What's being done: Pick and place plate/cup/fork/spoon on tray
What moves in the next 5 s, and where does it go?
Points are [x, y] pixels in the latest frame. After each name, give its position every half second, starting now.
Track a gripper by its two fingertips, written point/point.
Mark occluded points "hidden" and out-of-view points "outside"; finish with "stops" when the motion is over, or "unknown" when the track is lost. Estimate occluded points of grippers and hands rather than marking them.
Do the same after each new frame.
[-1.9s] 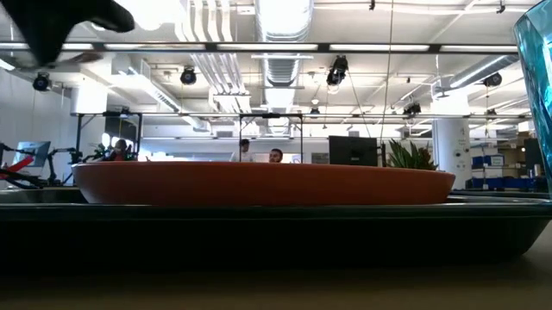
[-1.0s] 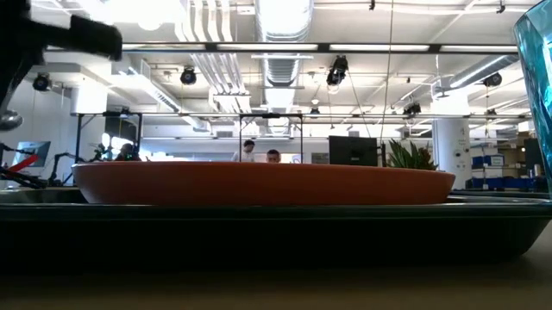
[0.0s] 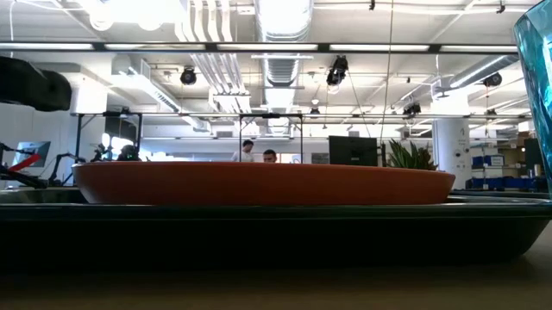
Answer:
robot's left gripper: outside outside [46, 161]/[28, 165] [147, 31]/[147, 30] outside outside outside outside stops
robot's right gripper: outside outside outside outside outside outside [271, 9]/[271, 9] [207, 116]/[207, 116] [164, 150]/[164, 151] [219, 142]/[219, 142] [300, 152]/[300, 152]

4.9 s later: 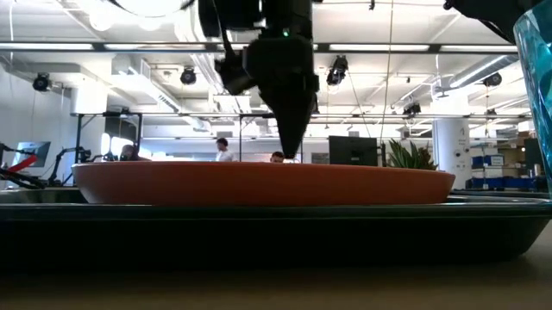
orange plate: [262, 183] [262, 183] [262, 183] [262, 183] [248, 183] [183, 183] [152, 183] stops
robot's right gripper: [292, 146]/[292, 146] [315, 142]/[315, 142] [359, 147]/[359, 147] [350, 159]/[350, 159] [371, 176]/[371, 176] [322, 186]/[322, 186] [322, 172]/[322, 172] [344, 51]/[344, 51] [399, 14]/[402, 22] outside outside

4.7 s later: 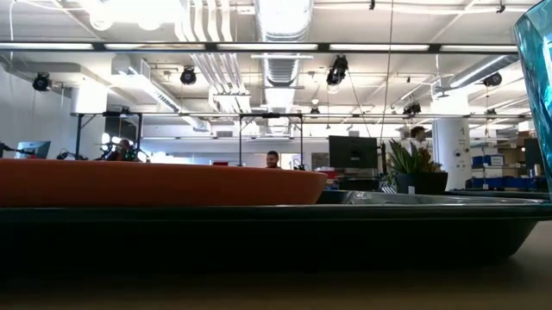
translucent blue cup: [540, 95] [540, 95] [524, 92] [508, 90] [483, 91] [425, 105] [367, 119] [345, 114] [344, 100] [320, 100] [309, 113]
robot's right gripper: outside outside outside outside [479, 11]/[479, 11] [382, 19]/[382, 20] [357, 78]/[357, 78] [342, 111]/[342, 111] [364, 77]/[364, 77] [331, 78]/[331, 78] [325, 96]/[325, 96]

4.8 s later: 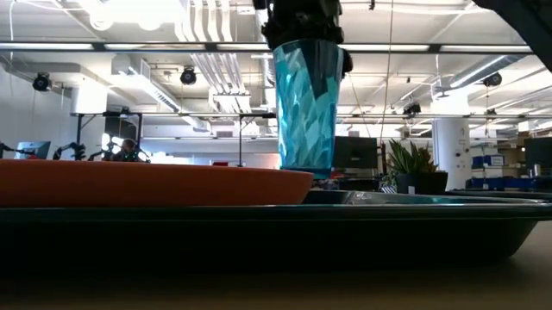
translucent blue cup: [308, 107] [311, 123] [307, 131] [305, 133] [304, 136] stops
robot's right gripper: [321, 85]/[321, 85] [323, 98]/[323, 98] [319, 104]/[319, 104] [318, 106]/[318, 106] [316, 112]/[317, 113] [309, 101]/[313, 104] [304, 59]/[308, 63] outside outside [443, 72]/[443, 72] [533, 134]/[533, 134]

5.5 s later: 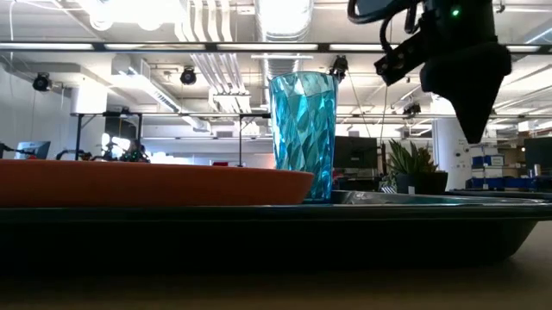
robot's right gripper: [485, 130]/[485, 130] [503, 101]/[503, 101] [418, 66]/[418, 66] [455, 102]/[455, 102] [464, 105]/[466, 107] [461, 145]/[469, 147] [452, 167]/[460, 166] [441, 183]/[451, 185] [431, 189]/[441, 191] [430, 195]/[441, 197] [442, 204]/[447, 206]

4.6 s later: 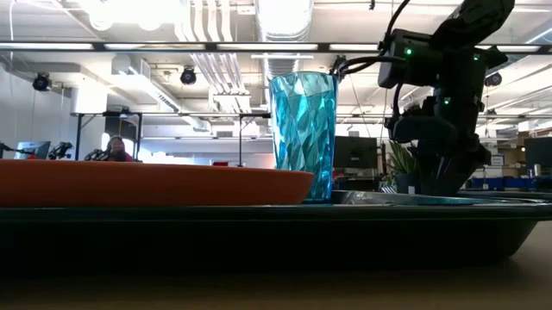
translucent blue cup: [304, 138] [303, 138] [303, 138] [303, 138] [303, 138] [283, 134] [298, 135] stops
metal fork with reddish handle: [424, 201] [424, 201] [423, 198] [417, 141] [411, 112] [373, 132] [400, 133] [426, 130] [407, 146] [409, 176] [403, 202]
robot's right gripper: [429, 195]/[440, 197] [445, 205]/[446, 206] [434, 194]/[435, 194] [411, 130]/[411, 130] [393, 95]/[393, 95] [350, 109]/[350, 109] [369, 109]/[369, 109] [392, 107]/[392, 107] [369, 125]/[369, 125] [372, 154]/[372, 154] [370, 172]/[370, 172]

